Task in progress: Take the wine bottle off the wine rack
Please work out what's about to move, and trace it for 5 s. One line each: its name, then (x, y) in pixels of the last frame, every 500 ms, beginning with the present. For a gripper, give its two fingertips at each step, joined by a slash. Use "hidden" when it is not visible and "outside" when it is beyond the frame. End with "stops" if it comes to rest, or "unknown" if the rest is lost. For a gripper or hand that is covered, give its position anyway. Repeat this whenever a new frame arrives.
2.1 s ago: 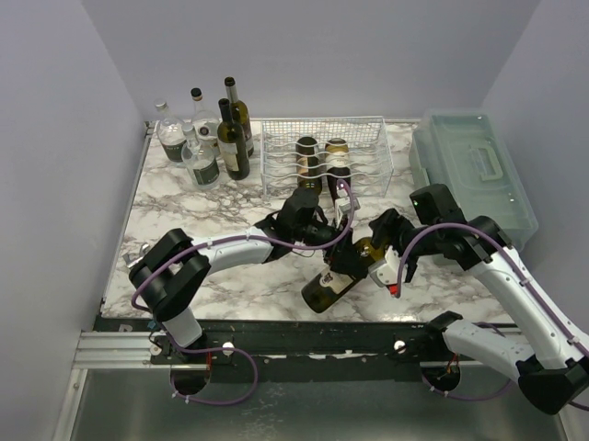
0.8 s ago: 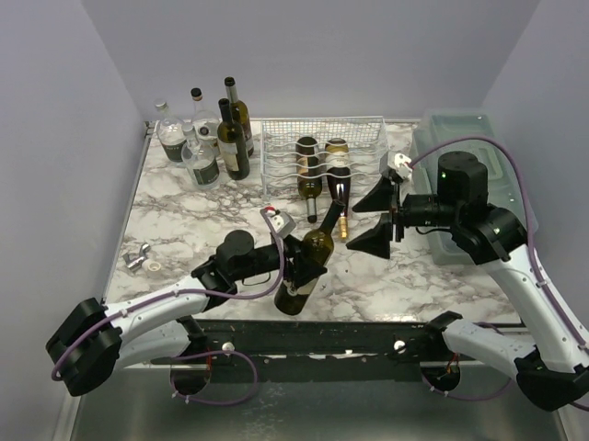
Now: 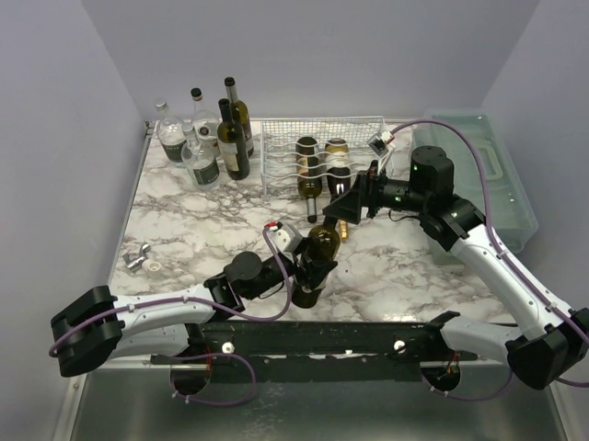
dark green wine bottle with white label: (317, 260) (318, 259) (320, 256) (322, 254) (322, 255) (323, 256) (313, 258) (296, 247) (255, 225) (214, 208) (185, 193)
robot's left gripper: (319, 241)/(337, 260) (319, 239)/(338, 258) (319, 234)/(341, 255) (307, 215)/(328, 235) (326, 212)/(342, 226) (335, 215)/(340, 220) (323, 216)/(329, 222) (302, 207)/(308, 212) (252, 185)/(260, 188) (199, 164)/(209, 165) (161, 152)/(170, 151)
robot's right gripper: (323, 210)/(335, 200) (321, 205)/(324, 201) (317, 201)/(321, 196) (315, 207)/(319, 201) (315, 209)/(319, 202) (315, 209)/(318, 203) (311, 217)/(320, 197) (327, 208)/(334, 183) (334, 217)/(346, 190) (350, 247)/(359, 215) (354, 251)/(365, 220)

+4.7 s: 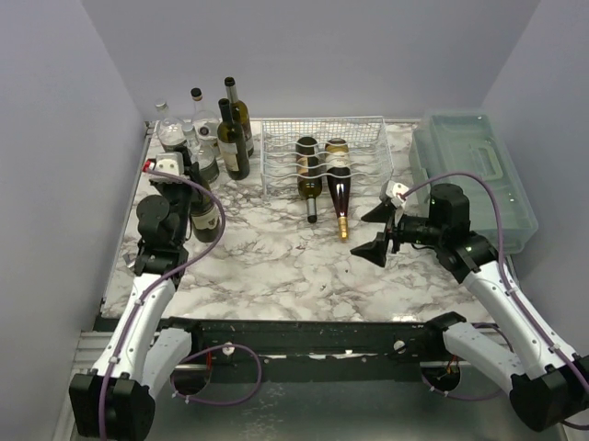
dark green wine bottle with white label: (201, 204) (178, 187) (170, 172) (167, 165) stops
robot's left gripper: (185, 161)/(195, 161) (154, 148)/(163, 147) (146, 132)/(155, 131) (144, 124)/(153, 123) (146, 125)/(154, 124) (145, 126)/(157, 124) (133, 128)/(162, 124) (120, 129)/(154, 119) (150, 157)/(174, 143) (191, 188)/(211, 176) (225, 208)/(248, 202)

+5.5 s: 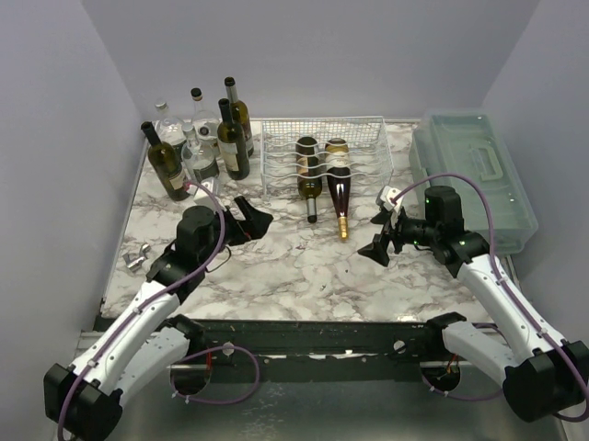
robot's left gripper: (245, 221)/(271, 215) (260, 215)/(290, 208) (276, 208)/(308, 205) (292, 206)/(321, 209) (298, 207)/(323, 208) (305, 211)/(323, 210) (308, 209)/(325, 207) (309, 210)/(323, 209) (310, 212)/(319, 211) (308, 213)/(314, 212) (302, 223)/(309, 223)

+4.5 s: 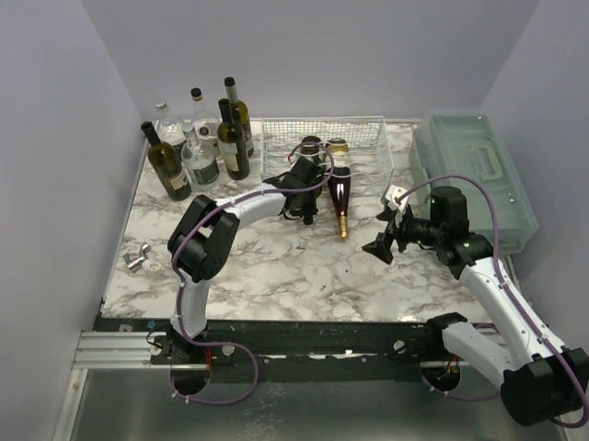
olive wine bottle with silver neck: (310, 175) (308, 185) (307, 194) (305, 202) (300, 212) (297, 221) (303, 232) (314, 246) (325, 258) (338, 266) (344, 270)
robot's left gripper: (308, 213)/(314, 212) (302, 223)/(309, 223) (299, 229)/(305, 229) (297, 236)/(303, 236) (289, 247)/(295, 248) (281, 262)/(288, 263) (283, 275)/(289, 276) (290, 286)/(295, 287) (302, 293)/(308, 294) (312, 299)/(317, 301) (317, 301)/(321, 303)
robot's right gripper: (363, 246)/(377, 218) (363, 246)/(377, 217) (363, 246)/(378, 217) (364, 246)/(378, 217) (364, 246)/(378, 217) (363, 252)/(374, 221) (364, 277)/(361, 242) (347, 279)/(334, 243) (344, 281)/(328, 247) (345, 286)/(328, 254) (347, 291)/(331, 259)

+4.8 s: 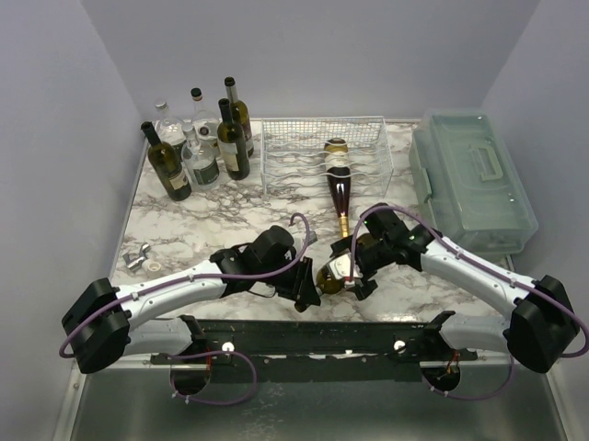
olive wine bottle with silver neck: (342, 269) (347, 272) (351, 275) (354, 277) stops
robot's left gripper: (315, 301)/(320, 302) (318, 303)/(323, 305) (319, 302)/(327, 305) (320, 282)/(338, 292) (308, 256)/(324, 272) (299, 248)/(311, 276) (320, 254)/(333, 294) (337, 251)/(349, 282) (342, 255)/(350, 274) (345, 259)/(349, 268) (344, 259)/(349, 269)
robot's right gripper: (347, 290)/(330, 258) (347, 289)/(333, 262) (350, 291)/(336, 266) (353, 293)/(343, 265) (354, 290)/(346, 261) stops

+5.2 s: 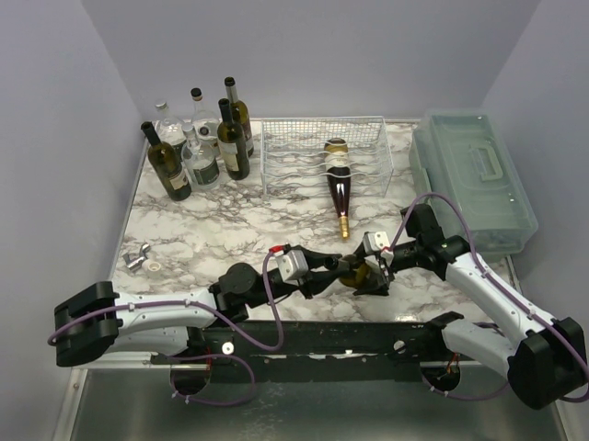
olive wine bottle with silver neck: (354, 273) (330, 279) (297, 268) (260, 243) (229, 223) (201, 211) (186, 202) (171, 194) (164, 191) stops
robot's left gripper: (343, 259)/(348, 269) (334, 259)/(339, 269) (305, 245)/(311, 254) (259, 210)/(268, 215) (226, 188)/(235, 191) (188, 172)/(198, 172) (163, 160)/(173, 159) (144, 156)/(154, 154) (136, 155)/(146, 152) (126, 153)/(152, 145) (116, 149)/(152, 136)
robot's right gripper: (354, 291)/(347, 261) (354, 291)/(347, 257) (358, 285)/(352, 250) stops

